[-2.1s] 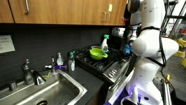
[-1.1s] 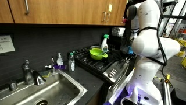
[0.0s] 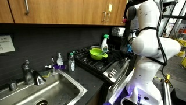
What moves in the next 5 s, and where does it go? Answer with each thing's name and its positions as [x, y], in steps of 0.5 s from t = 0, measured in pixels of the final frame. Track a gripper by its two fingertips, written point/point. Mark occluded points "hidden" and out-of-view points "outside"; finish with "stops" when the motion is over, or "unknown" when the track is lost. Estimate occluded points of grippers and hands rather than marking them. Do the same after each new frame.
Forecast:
black robot gripper: [125, 60]/[129, 59] [123, 60]/[127, 59] [122, 60]/[126, 59] [121, 60]/[125, 59] [121, 60]/[125, 59] stops

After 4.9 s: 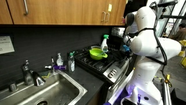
black robot gripper: [122, 60]/[126, 59] [122, 59]/[126, 58] [122, 58]/[126, 57] [122, 57]/[126, 56] [123, 56]/[127, 54] [124, 55]/[128, 54] [125, 55]/[129, 54] [127, 54]/[131, 53] [129, 54]/[132, 53] stops

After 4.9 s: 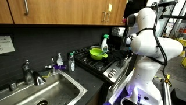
black robot gripper: [128, 55]/[132, 54] [129, 55]/[133, 54] [130, 55]/[133, 54] [130, 55]/[132, 54] [130, 55]/[131, 55] [129, 55]/[131, 55] [129, 56]/[130, 55] [129, 54]/[130, 54] [130, 53]/[131, 53] [129, 53]/[130, 53] [127, 54]/[128, 53]

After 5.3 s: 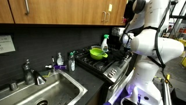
black robot gripper: [126, 54]/[127, 53] [128, 54]/[130, 54] [126, 53]/[128, 53] [125, 54]/[128, 54] [125, 55]/[128, 55] [125, 55]/[128, 55] [125, 55]/[128, 54] [125, 55]/[128, 54] [124, 54]/[127, 54] [120, 52]/[124, 52] [120, 51]/[124, 51]

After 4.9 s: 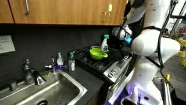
black robot gripper: [120, 50]/[124, 51] [122, 52]/[125, 52] [122, 54]/[126, 54] [123, 55]/[127, 55] [125, 55]/[129, 55] stops

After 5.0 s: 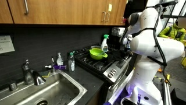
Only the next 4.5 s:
black robot gripper: [126, 56]/[128, 56] [125, 56]/[127, 56] [125, 56]/[127, 56] [125, 56]/[126, 56] [125, 56]/[127, 56] [126, 56]/[127, 56] [125, 56]/[127, 56] [124, 54]/[125, 54] [123, 54]/[124, 53] [124, 55]/[125, 54]

